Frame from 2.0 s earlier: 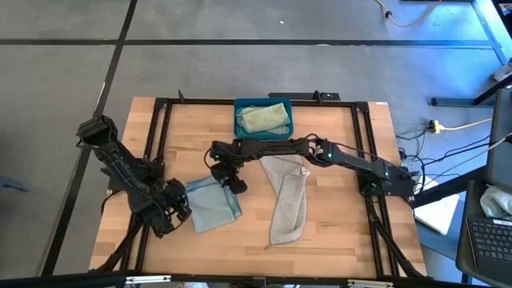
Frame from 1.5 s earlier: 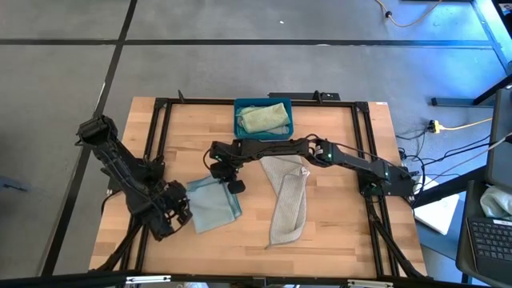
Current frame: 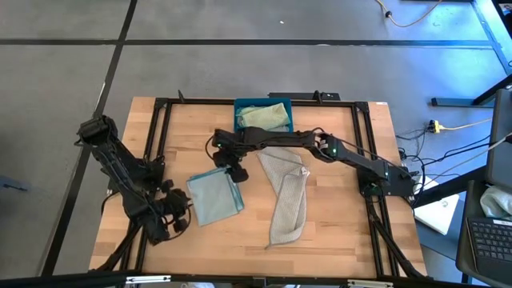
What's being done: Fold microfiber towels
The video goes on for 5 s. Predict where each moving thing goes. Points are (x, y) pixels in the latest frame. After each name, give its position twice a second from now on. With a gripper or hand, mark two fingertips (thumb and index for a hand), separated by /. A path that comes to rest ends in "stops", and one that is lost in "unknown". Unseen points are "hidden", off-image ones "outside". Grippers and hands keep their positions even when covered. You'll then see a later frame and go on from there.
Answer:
light blue towel: (215, 197) (215, 196) (215, 196) (215, 196) (215, 195) (215, 195) (214, 192) (217, 186) (225, 191) (235, 205) (240, 199)
robot's left gripper: (191, 200)/(192, 204) (196, 197)/(197, 202) (199, 194)/(200, 199) (201, 191)/(202, 195) (201, 190)/(202, 195) (201, 190)/(202, 195) (201, 190)/(202, 195) (201, 191)/(202, 195) (206, 200)/(206, 205) (209, 216)/(208, 221) (209, 216)/(208, 221)
robot's right gripper: (225, 173)/(222, 165) (236, 207)/(229, 196) (239, 213)/(234, 202) (239, 211)/(236, 202) (239, 221)/(235, 212) (238, 212)/(234, 202) (235, 208)/(233, 202) (229, 190)/(229, 190) (234, 184)/(234, 184) (250, 222)/(249, 222) (247, 189)/(247, 188)

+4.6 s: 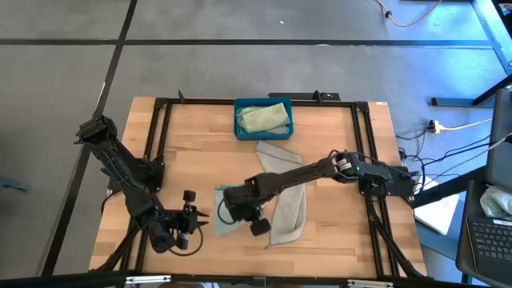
light blue towel: (237, 207) (240, 197) (244, 186) (249, 175) (253, 163) (261, 154) stops
robot's left gripper: (209, 217)/(208, 222) (209, 215)/(208, 220) (209, 210)/(208, 215) (209, 208)/(209, 213) (209, 206)/(209, 211) (209, 206)/(209, 211) (209, 206)/(209, 211) (213, 191)/(213, 195) (237, 173)/(236, 177) (250, 162)/(247, 168) (248, 155)/(245, 160)
robot's right gripper: (246, 220)/(246, 220) (249, 187)/(249, 187) (248, 179)/(248, 179) (253, 161)/(253, 161) (259, 152)/(259, 152) (269, 148)/(269, 148) (275, 144)/(276, 138) (269, 164)/(269, 152) (279, 173)/(277, 164) (273, 169)/(272, 160) (274, 168)/(273, 160)

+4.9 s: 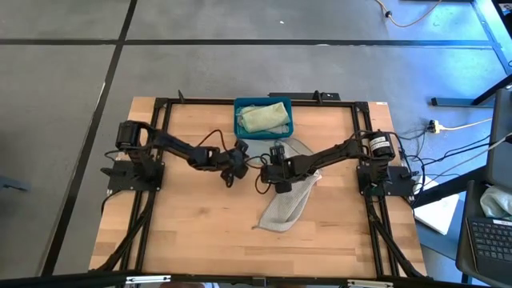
light blue towel: (262, 151) (262, 150) (262, 150) (261, 156) (260, 132) (259, 114) (259, 109) (258, 96) (258, 107) (259, 119) (259, 120)
hand on the left: outside outside outside outside outside (200, 286)/(198, 279) (202, 283)/(203, 273) (199, 279)/(201, 264) outside outside outside
robot's left gripper: (249, 157)/(246, 163) (248, 154)/(245, 160) (247, 153)/(246, 157) (247, 159)/(247, 159) (248, 136)/(248, 136) (245, 105)/(245, 106) (246, 97)/(246, 97) (245, 92)/(245, 92) (244, 108)/(244, 108) (243, 124)/(243, 125) (243, 123)/(242, 126)
robot's right gripper: (275, 168)/(274, 160) (275, 163)/(274, 155) (274, 161)/(273, 154) (275, 164)/(275, 163) (276, 147)/(276, 146) (274, 114)/(274, 113) (275, 102)/(275, 101) (273, 99)/(273, 98) (274, 111)/(274, 110) (278, 129)/(277, 126) (283, 126)/(283, 118)

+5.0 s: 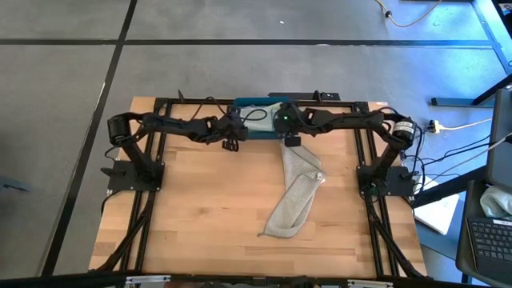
robot's left gripper: (243, 123)/(242, 126) (240, 121)/(240, 124) (253, 124)/(253, 127) (262, 130)/(262, 134) (263, 148)/(263, 151) (266, 145)/(265, 149) (268, 156)/(267, 160) (264, 158)/(263, 162) (262, 158)/(262, 161) stops
robot's right gripper: (283, 126)/(283, 118) (279, 121)/(281, 112) (269, 133)/(272, 126) (271, 139)/(274, 135) (262, 141)/(265, 134) (266, 159)/(271, 146) (286, 176)/(291, 163) (310, 185)/(314, 172) (309, 183)/(312, 170) (309, 177)/(311, 169) (314, 169)/(314, 169)

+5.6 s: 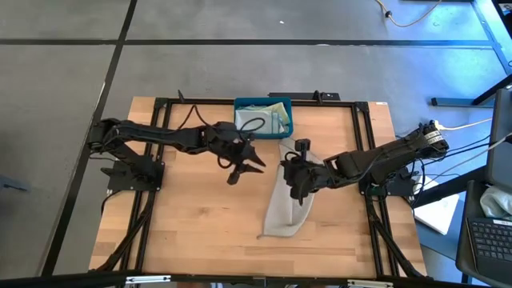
grey waffle towel: (292, 190) (287, 192) (275, 199) (269, 202) (266, 204) stops
robot's left gripper: (265, 168)/(263, 173) (259, 159)/(258, 164) (234, 168)/(233, 173) (228, 166)/(228, 171) (227, 175)/(227, 181) (222, 208)/(220, 214) (215, 223)/(211, 227) (213, 215)/(209, 218) (216, 213)/(212, 216) stops
robot's right gripper: (282, 162)/(282, 162) (263, 178)/(263, 178) (233, 192)/(233, 192) (232, 206)/(229, 196) (236, 218)/(231, 201) (276, 247)/(272, 230) (274, 270)/(273, 254) (281, 283)/(281, 267) (283, 276)/(284, 262) (282, 272)/(284, 258) (283, 272)/(285, 258)

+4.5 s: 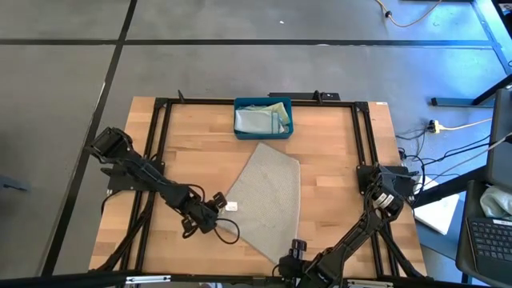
grey waffle towel: (265, 205) (265, 205) (265, 205) (265, 204) (265, 202) (263, 193) (253, 178) (240, 165) (238, 152) (241, 155) (240, 149)
robot's left gripper: (217, 216)/(213, 219) (219, 213)/(215, 216) (215, 219)/(211, 223) (217, 218)/(214, 222) (218, 218)/(217, 218) (216, 200)/(216, 200) (205, 160)/(205, 160) (197, 140)/(197, 140) (186, 126)/(186, 126) (189, 128)/(189, 128) (185, 113)/(185, 113)
robot's right gripper: (282, 272)/(284, 258) (283, 272)/(285, 258) (282, 272)/(285, 258) (282, 271)/(285, 257) (283, 264)/(283, 262) (290, 252)/(290, 251) (279, 215)/(279, 215) (265, 176)/(266, 176) (283, 130)/(283, 129) (285, 150)/(285, 149) (289, 126)/(289, 126)

